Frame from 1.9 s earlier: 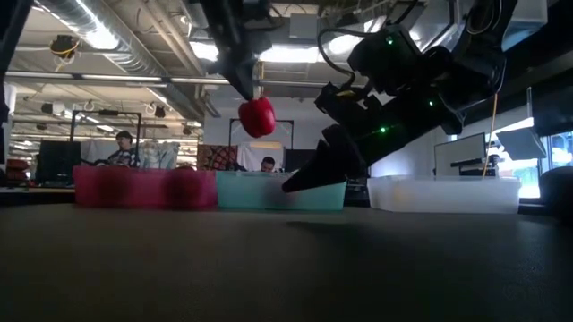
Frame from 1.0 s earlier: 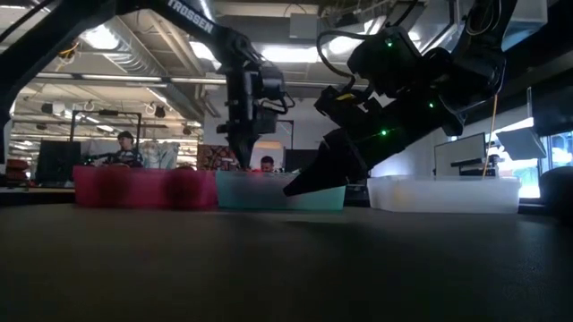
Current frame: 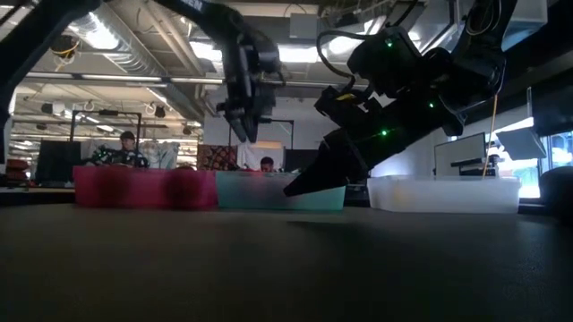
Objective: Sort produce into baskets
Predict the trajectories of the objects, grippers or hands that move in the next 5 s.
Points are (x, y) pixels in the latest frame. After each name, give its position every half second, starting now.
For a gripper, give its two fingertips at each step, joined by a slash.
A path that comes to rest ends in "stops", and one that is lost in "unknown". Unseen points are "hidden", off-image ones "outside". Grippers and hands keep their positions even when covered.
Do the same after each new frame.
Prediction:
yellow lemon: hidden hidden hidden hidden hidden hidden hidden hidden hidden (64, 157) (150, 125)
left gripper: (253, 143)/(244, 142) (249, 88)/(241, 93) (206, 69)/(201, 74) (156, 70)/(153, 73) (109, 113)/(105, 116) (62, 139)/(51, 142) (32, 155)/(11, 162) (10, 178)/(0, 185) (0, 191)/(0, 195) (37, 171)/(40, 174) (146, 123)/(157, 119)
right gripper: (284, 190)/(286, 196) (283, 190)/(286, 196) (283, 191)/(286, 197) (284, 191)/(287, 198) (284, 191)/(287, 198) (284, 191)/(286, 198) (286, 194)/(289, 200) (287, 196)/(291, 203) (287, 197)/(291, 203) (286, 187)/(289, 193) (279, 150)/(285, 159)

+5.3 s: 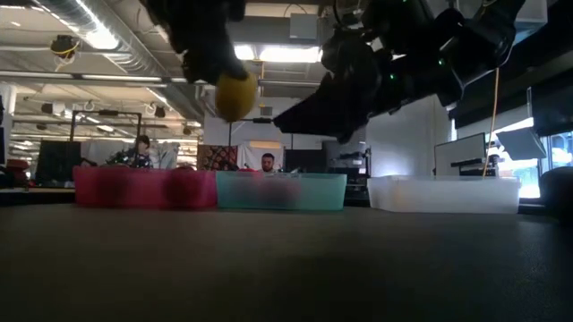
yellow lemon: (235, 94) (284, 80) (288, 78) (300, 80) (342, 103) (382, 129) (405, 157) (409, 178) (409, 193) stops
left gripper: (231, 88)/(248, 79) (276, 79)/(299, 63) (274, 73)/(296, 51) (272, 72)/(291, 45) (265, 89)/(278, 66) (261, 101)/(270, 80) (261, 103)/(270, 83) (261, 103)/(270, 83) (260, 103)/(269, 83) (252, 106)/(259, 84) (244, 109)/(250, 86)
right gripper: (273, 121)/(282, 131) (261, 78)/(273, 107) (264, 80)/(274, 103) (277, 86)/(284, 104) (333, 107)/(327, 122) (381, 133)/(368, 146) (406, 161)/(393, 171) (414, 182)/(400, 187) (411, 189)/(398, 194) (386, 162)/(379, 170) (361, 134)/(360, 147)

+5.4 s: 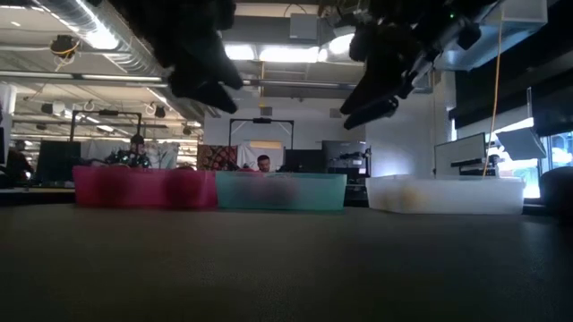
left gripper: (237, 112)/(243, 88) (140, 110)/(135, 101) (100, 82)/(90, 77) outside outside outside outside outside outside outside outside
right gripper: (340, 112)/(345, 128) (324, 129)/(326, 144) (319, 146)/(325, 160) (324, 151)/(329, 165) (330, 156)/(335, 169) (330, 157)/(336, 169) (331, 157)/(336, 169) (332, 157)/(336, 170) (336, 159)/(340, 172) (339, 162)/(344, 174) (339, 162)/(343, 174)

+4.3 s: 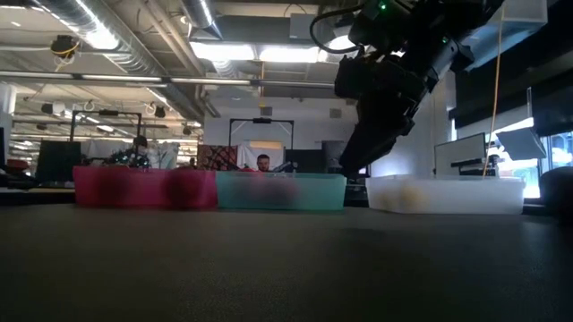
orange-yellow mango: hidden hidden hidden hidden hidden hidden hidden hidden hidden (124, 97) (163, 109)
left gripper: outside outside outside outside outside outside outside outside outside (115, 97)/(128, 93) (152, 109)/(172, 108)
right gripper: (339, 162)/(344, 174) (339, 162)/(344, 174) (338, 162)/(343, 174) (337, 162)/(342, 174) (337, 162)/(342, 174) (336, 162)/(341, 174) (334, 161)/(339, 174) (332, 160)/(338, 173) (331, 161)/(338, 173) stops

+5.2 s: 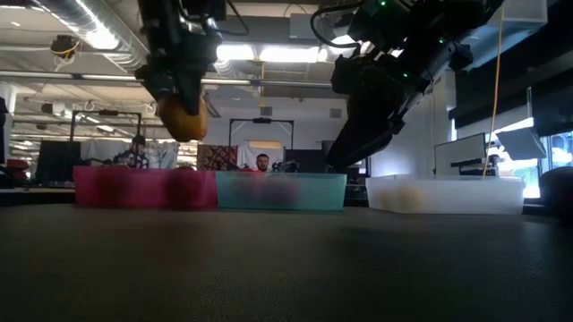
orange-yellow mango: (183, 115) (199, 126) (202, 157) (202, 169) (202, 172) (203, 175) (207, 179) stops
pink plastic basket: (145, 188) (145, 188) (146, 188) (147, 188) (148, 188) (150, 188) (157, 188) stops
left gripper: (170, 115)/(194, 115) (186, 126)/(212, 126) (190, 161)/(215, 161) (189, 175)/(216, 175) (187, 177)/(218, 177) (189, 180)/(218, 180) (193, 183)/(221, 183) (190, 185)/(225, 185) (189, 182)/(227, 182) (195, 169)/(229, 168) (218, 143)/(243, 137)
right gripper: (325, 161)/(336, 171) (315, 149)/(324, 161) (313, 148)/(323, 160) (312, 148)/(322, 159) (312, 148)/(322, 159) (312, 146)/(322, 159) (312, 148)/(322, 159) (312, 148)/(322, 160) (311, 148)/(321, 160) (318, 147)/(328, 157) (355, 138)/(364, 146)

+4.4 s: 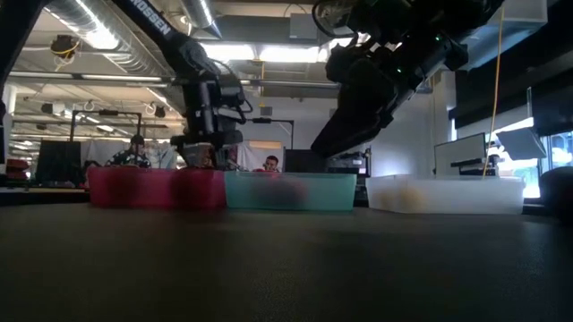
dark red oval fruit: (567, 192) (567, 192) (567, 192) (567, 192) (567, 192) (567, 192) (566, 192) (563, 191) (559, 191) (512, 195) (513, 197)
left gripper: (191, 174)/(226, 174) (214, 148)/(240, 143) (237, 123)/(255, 112) (260, 114)/(272, 95) (271, 113)/(283, 91) (276, 108)/(289, 85) stops
right gripper: (311, 148)/(321, 159) (348, 140)/(357, 148) (384, 131)/(392, 137) (457, 127)/(472, 140) (549, 154)/(570, 160) (571, 169)/(571, 175) (571, 185)/(571, 192) (570, 194)/(571, 201) stops

